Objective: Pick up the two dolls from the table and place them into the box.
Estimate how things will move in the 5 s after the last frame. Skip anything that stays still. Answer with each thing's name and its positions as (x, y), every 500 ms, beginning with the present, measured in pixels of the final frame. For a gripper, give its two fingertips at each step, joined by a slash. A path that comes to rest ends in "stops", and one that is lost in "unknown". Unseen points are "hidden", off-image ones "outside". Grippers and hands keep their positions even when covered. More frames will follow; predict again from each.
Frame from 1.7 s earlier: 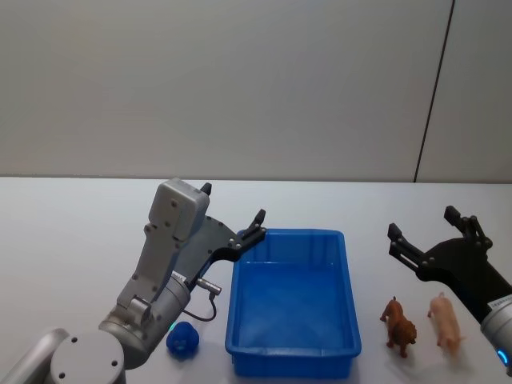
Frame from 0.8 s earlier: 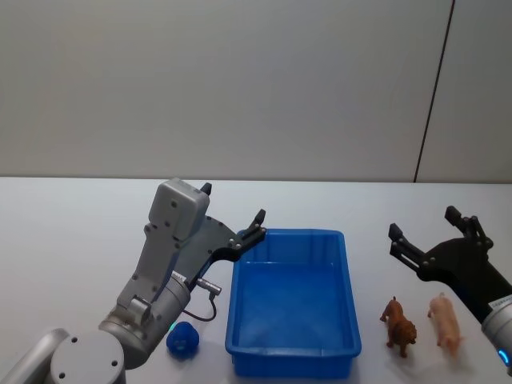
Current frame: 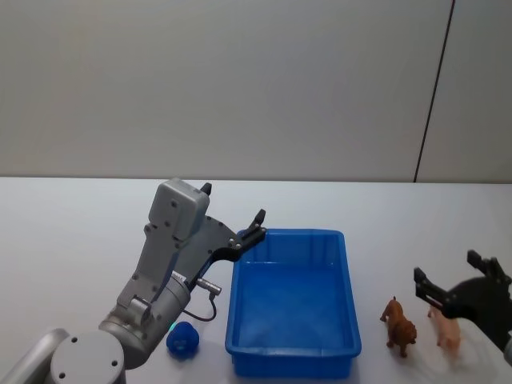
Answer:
pink toy pig: (446, 322) (446, 322) (446, 322) (446, 322) (445, 310) (445, 282) (419, 241) (363, 234) (332, 268) (301, 302) (270, 336)
robot's right gripper: (416, 276)/(465, 258) (430, 310)/(479, 293) (432, 327)/(479, 311) (429, 340)/(464, 328) (436, 336)/(453, 330) (436, 302)/(453, 296) (411, 261)/(427, 253) (356, 257)/(370, 246) (315, 291)/(336, 269) (314, 297)/(349, 262) (357, 291)/(396, 260)

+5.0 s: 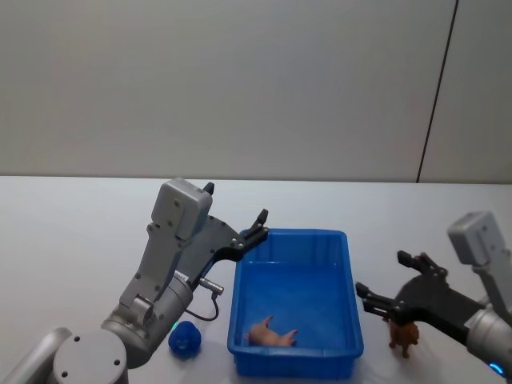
brown toy lion: (399, 326) (399, 326) (399, 326) (399, 326) (394, 322) (396, 286) (383, 242) (340, 244) (310, 318) (305, 334) (306, 334)
robot's right gripper: (357, 291)/(396, 260) (384, 316)/(424, 287) (389, 337)/(429, 311) (382, 344)/(417, 322) (386, 337)/(403, 326) (391, 301)/(409, 291) (379, 254)/(397, 242) (333, 264)/(350, 250) (313, 284)/(344, 257) (345, 277)/(384, 246) (373, 279)/(412, 249)

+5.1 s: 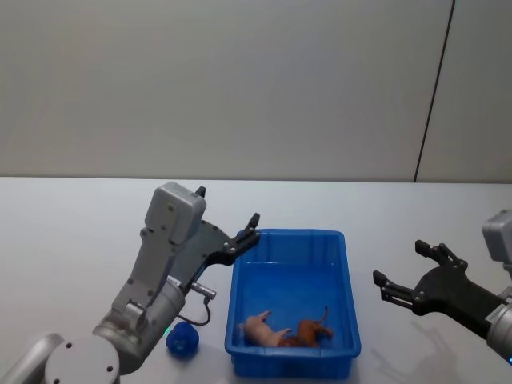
round blue toy: (182, 339) (182, 339) (182, 339) (182, 339) (182, 339) (183, 339) (185, 339) (186, 331) (198, 292) (244, 248) (294, 301)
robot's left gripper: (200, 190)/(251, 215) (166, 225)/(219, 248) (152, 268)/(203, 292) (158, 304)/(204, 331) (164, 323)/(206, 350) (167, 324)/(205, 351) (169, 328)/(190, 343) (174, 328)/(187, 337) (187, 285)/(197, 293) (230, 239)/(239, 247) (278, 207)/(306, 234)

